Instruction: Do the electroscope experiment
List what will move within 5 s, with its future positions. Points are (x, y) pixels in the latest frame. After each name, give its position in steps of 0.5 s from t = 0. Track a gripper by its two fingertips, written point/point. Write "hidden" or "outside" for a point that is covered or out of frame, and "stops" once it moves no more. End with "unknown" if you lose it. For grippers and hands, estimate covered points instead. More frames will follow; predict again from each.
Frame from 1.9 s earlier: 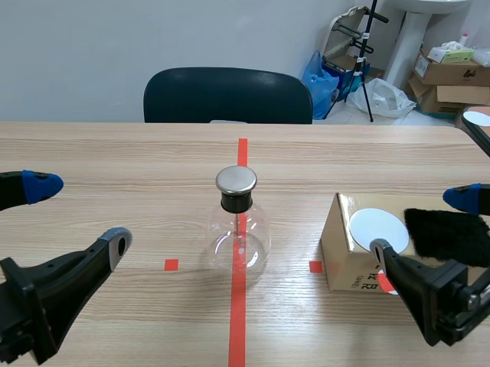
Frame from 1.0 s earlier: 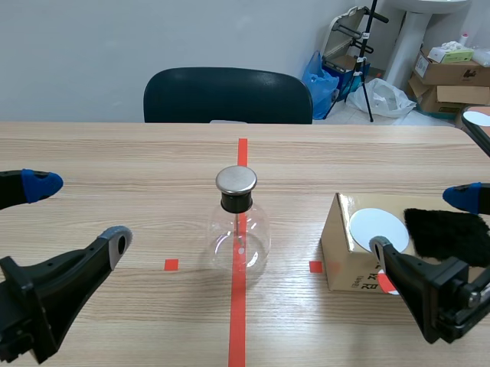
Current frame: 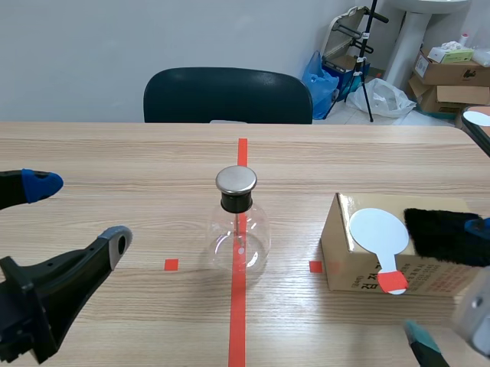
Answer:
robot's right gripper: (410, 330)/(467, 241) outside/(436, 279) (393, 333)/(425, 264) (372, 309)/(401, 249) (370, 300)/(400, 240) (382, 286)/(396, 258) (389, 273)/(390, 272) stops

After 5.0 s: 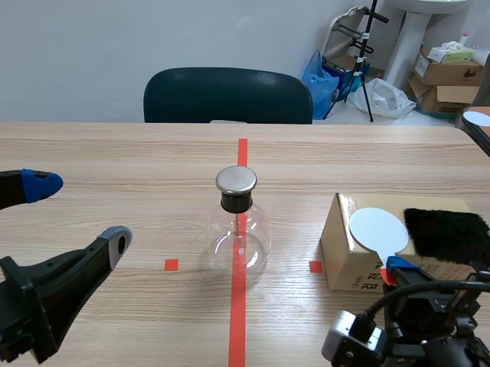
white plastic paddle with red tape: (381, 240) (381, 240) (381, 240) (381, 240) (382, 234) (362, 194) (339, 170) (325, 173) (332, 171) stops
robot's left gripper: (66, 186)/(127, 230) (66, 186)/(127, 230) (66, 186)/(127, 230) (66, 186)/(127, 230) (66, 186)/(127, 230) (126, 242)/(126, 242) (174, 242)/(174, 242) (196, 251)/(196, 251) (198, 245)/(198, 245) stops
robot's right gripper: (389, 273)/(390, 272) (389, 273)/(390, 272) (389, 273)/(390, 272) (389, 273)/(390, 272) (390, 269)/(390, 268) (375, 223)/(376, 222) (341, 192)/(341, 191) (332, 200)/(332, 199) (338, 200)/(338, 199) stops

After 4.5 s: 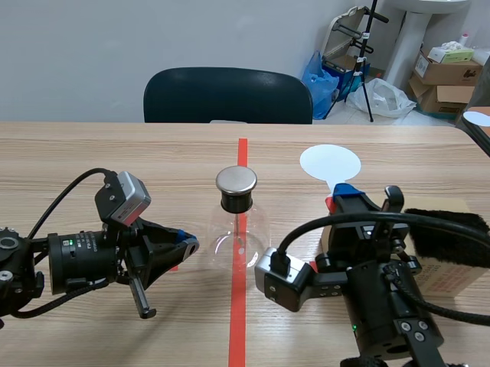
white plastic paddle with red tape: (333, 171) (333, 171) (333, 171) (333, 171) (333, 171) (333, 171) (333, 171) (313, 174) (261, 188) (246, 190) (245, 190)
robot's right gripper: (339, 199)/(339, 198) (339, 199)/(339, 198) (339, 199)/(339, 198) (339, 199)/(339, 198) (339, 199)/(339, 198) (339, 199)/(339, 198) (339, 199)/(339, 198) (326, 201)/(326, 200) (274, 216)/(275, 215) (263, 217)/(263, 216) (263, 217)/(263, 216)

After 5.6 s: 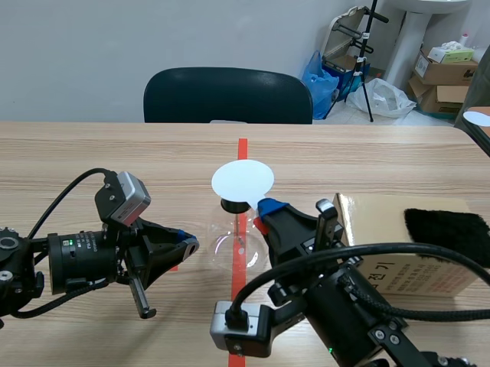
white plastic paddle with red tape: (247, 189) (287, 167) (335, 163) (345, 161) (322, 164) (292, 172) (262, 181) (243, 187) (251, 184) (292, 170) (336, 163)
robot's right gripper: (266, 216)/(266, 215) (301, 195)/(302, 194) (341, 189)/(342, 188) (351, 188)/(351, 187) (332, 190)/(332, 189) (277, 205)/(277, 204) (262, 212)/(262, 211) (262, 212)/(262, 211) (263, 212)/(263, 211) (306, 195)/(306, 194) (346, 188)/(347, 187)

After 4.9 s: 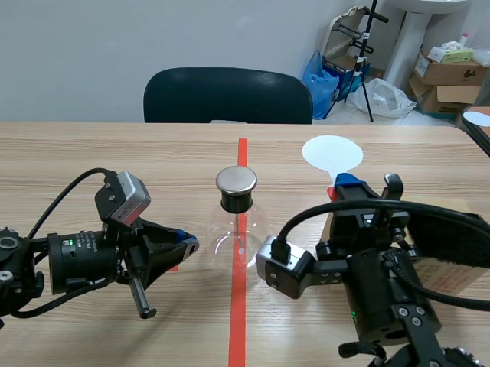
white plastic paddle with red tape: (335, 163) (340, 162) (346, 162) (349, 161) (349, 161) (349, 161) (349, 161) (349, 161) (349, 161) (365, 167) (405, 182)
robot's right gripper: (341, 189)/(341, 188) (354, 188)/(354, 187) (354, 188)/(354, 187) (354, 188)/(354, 187) (354, 188)/(354, 187) (354, 188)/(354, 187) (354, 188)/(354, 187) (354, 188)/(354, 187) (354, 188)/(354, 187) (354, 188)/(354, 187) (372, 191)/(372, 190)

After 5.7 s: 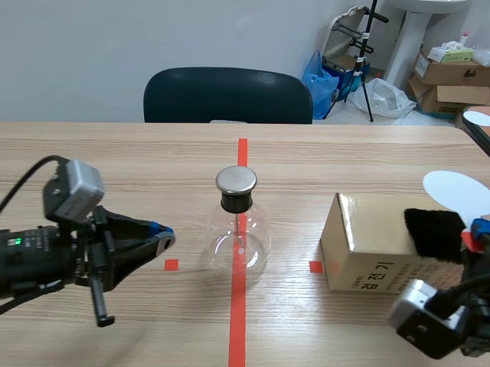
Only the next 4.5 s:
white plastic paddle with red tape: (462, 203) (473, 233) (464, 243) (456, 244) (460, 244) (444, 248) (442, 248) (443, 250) (461, 254) (477, 258)
robot's left gripper: (174, 238)/(174, 238) (112, 248)/(112, 248) (96, 204)/(104, 296) (98, 204)/(104, 304) stops
robot's right gripper: (475, 234)/(476, 233) (488, 268)/(488, 267) (475, 279)/(476, 278) (474, 283)/(474, 282) (456, 282)/(456, 281) (464, 287)/(464, 287) outside (484, 293)/(485, 292) (455, 293)/(455, 292) (446, 293)/(447, 292)

